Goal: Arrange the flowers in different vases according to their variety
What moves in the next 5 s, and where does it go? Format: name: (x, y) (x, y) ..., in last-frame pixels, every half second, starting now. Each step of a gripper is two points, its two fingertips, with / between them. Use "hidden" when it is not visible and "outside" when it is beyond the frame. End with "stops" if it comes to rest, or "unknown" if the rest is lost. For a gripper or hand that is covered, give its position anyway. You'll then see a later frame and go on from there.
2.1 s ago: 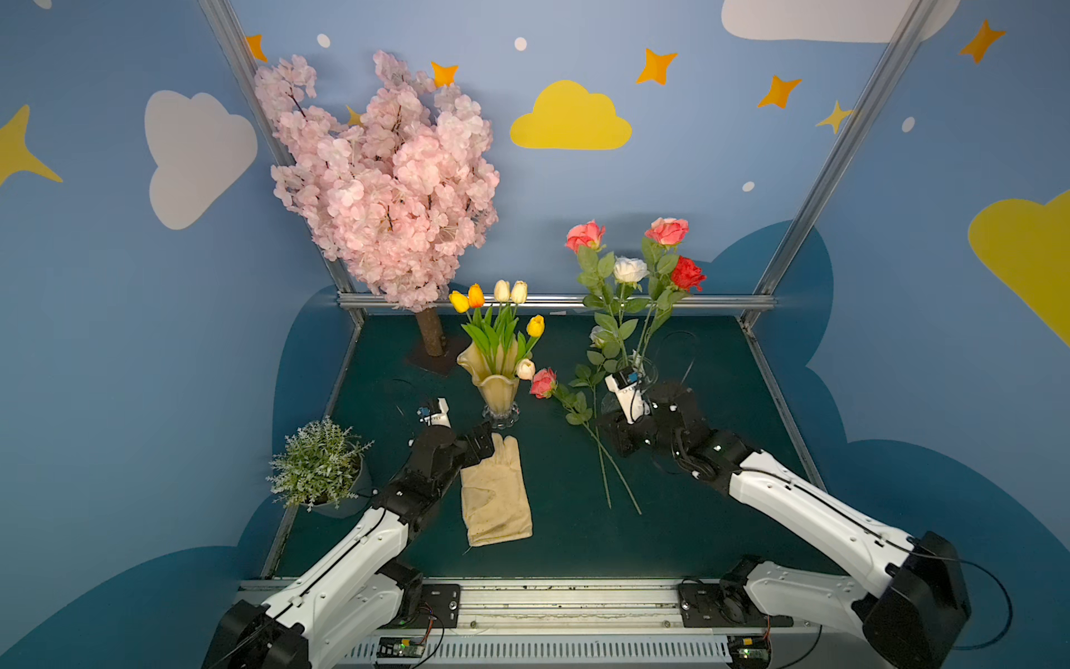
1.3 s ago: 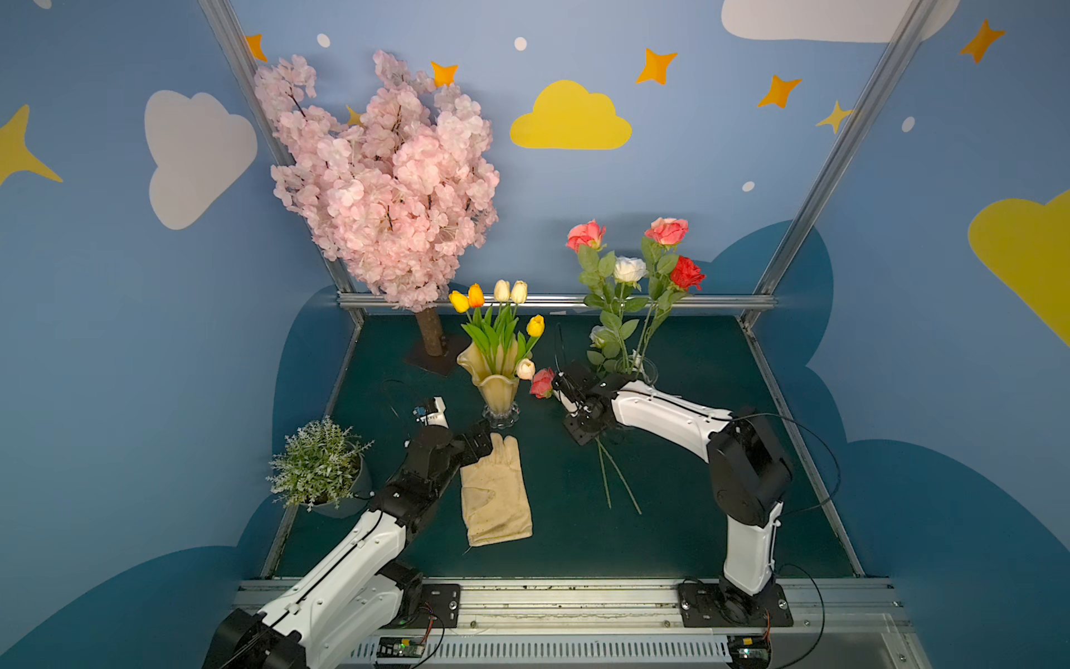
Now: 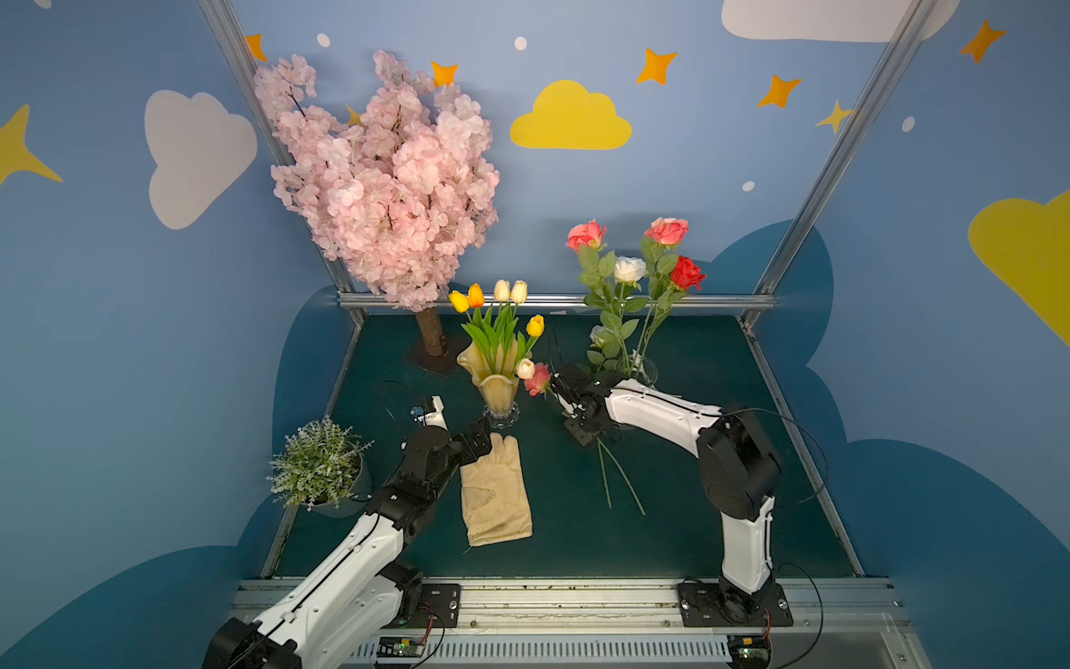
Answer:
pink rose: (577, 420) (608, 350) (675, 287) (673, 278) (651, 298) (630, 322) (619, 325) stops
left gripper: (481, 416)/(490, 425) (481, 415)/(490, 424) (481, 415)/(490, 423) (483, 417)/(491, 425) (498, 423)/(504, 433) (529, 434)/(532, 444) (526, 427)/(530, 437) (507, 422)/(513, 431) (498, 420)/(505, 428) stops
right gripper: (573, 421)/(578, 418) (604, 374)/(609, 370) (659, 318)/(664, 315) (658, 311)/(663, 308) (640, 333)/(645, 329) (634, 353)/(643, 346) (618, 384)/(629, 376) (595, 431)/(609, 424) (588, 449)/(604, 445) stops

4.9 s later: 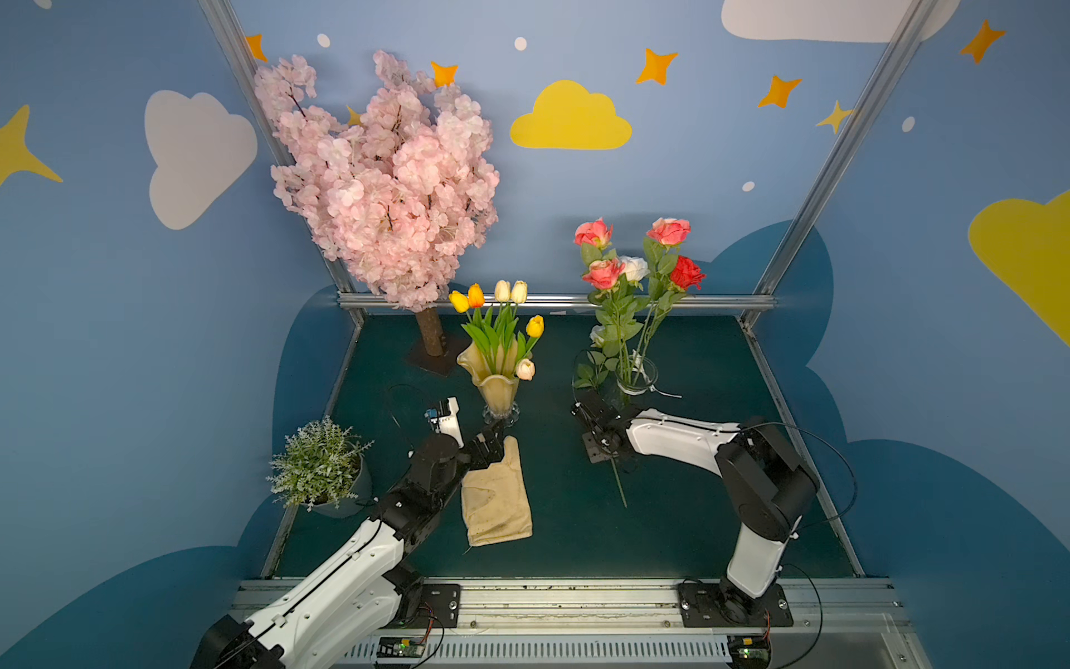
pale blue-white rose: (599, 391) (599, 391) (575, 396) (572, 410) (572, 410) (572, 409) (573, 399) (587, 340) (679, 264) (690, 251) (688, 262)
left gripper: (497, 420)/(503, 428) (497, 420)/(503, 428) (497, 420)/(503, 428) (496, 420)/(503, 428) (485, 416)/(493, 425) (483, 416)/(491, 425) (481, 415)/(489, 423) (468, 420)/(476, 428) (468, 423)/(476, 432) (471, 423)/(480, 432) (481, 424)/(488, 433)
right gripper: (594, 450)/(607, 447) (602, 450)/(609, 448) (588, 455)/(595, 452) (587, 460)/(601, 453) (567, 429)/(581, 423) (569, 424)/(577, 420) (576, 417)/(581, 414) (592, 380)/(597, 376) (647, 323)/(652, 319) (659, 301)/(664, 298) (658, 306)/(664, 302)

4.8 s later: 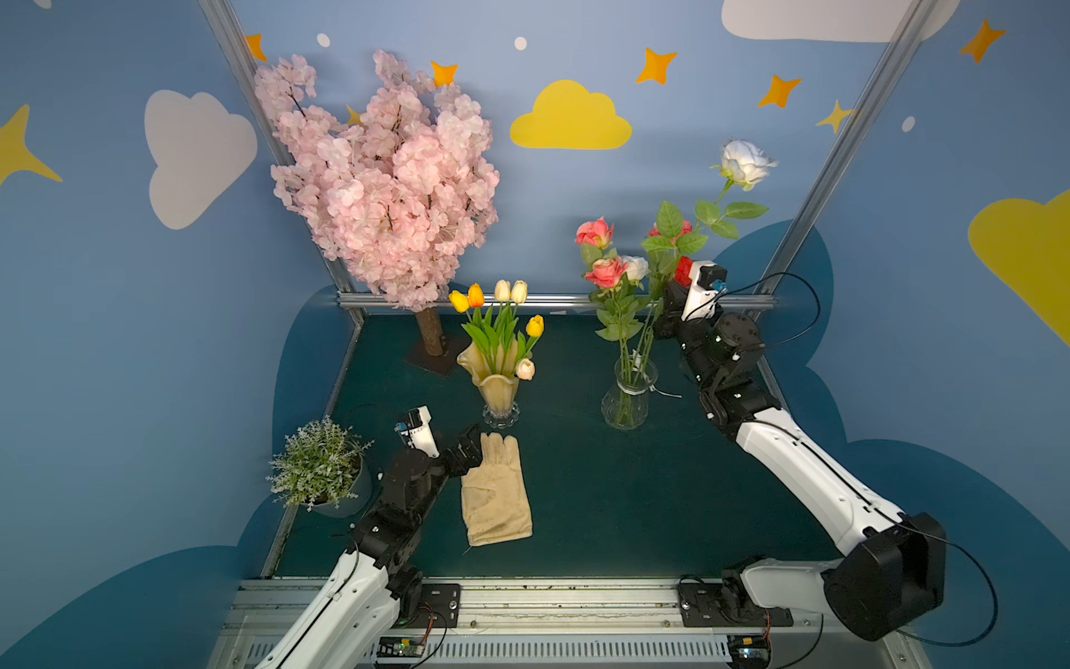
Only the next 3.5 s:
pale blue-white rose: (695, 244) (680, 282) (677, 300) (685, 305) stops
left gripper: (473, 423)/(481, 432) (490, 426)/(496, 435) (488, 435)/(494, 442) (473, 442)/(479, 449) (457, 435)/(463, 447) (449, 426)/(455, 440) (453, 421)/(458, 434) (455, 416)/(460, 428)
right gripper: (665, 289)/(670, 286) (650, 325)/(657, 321) (661, 371)/(670, 365) (680, 417)/(688, 407) (687, 438)/(695, 424) (689, 435)/(696, 420) (678, 425)/(684, 412) (674, 413)/(681, 401)

